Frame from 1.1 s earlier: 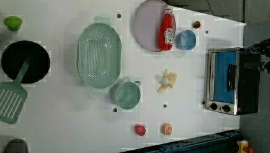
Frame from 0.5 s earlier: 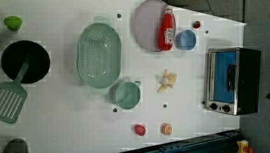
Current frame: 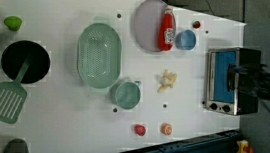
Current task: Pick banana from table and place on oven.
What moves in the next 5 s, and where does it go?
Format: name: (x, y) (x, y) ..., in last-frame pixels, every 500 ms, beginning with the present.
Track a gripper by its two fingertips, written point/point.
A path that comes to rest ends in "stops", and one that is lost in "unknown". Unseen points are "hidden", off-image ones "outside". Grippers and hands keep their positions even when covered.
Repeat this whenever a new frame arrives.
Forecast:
peeled toy banana: (167, 81) (167, 81) (167, 81) (167, 81) (174, 78) (195, 74) hidden hidden (262, 77) (259, 84) (253, 81)
black robot gripper: (229, 71)/(238, 88) (179, 76)/(190, 89) (169, 78)/(179, 90) (162, 77)/(170, 86) (166, 79)/(172, 85) (186, 76)/(193, 82) outside outside (256, 77)/(262, 84) (256, 82)/(262, 91) (259, 74)/(269, 94)

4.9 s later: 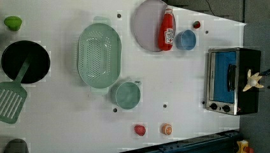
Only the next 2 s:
black robot gripper: (258, 75)/(269, 94) (261, 72)/(269, 95) (258, 74)/(266, 97) (255, 76)/(264, 98) (253, 76)/(262, 99)

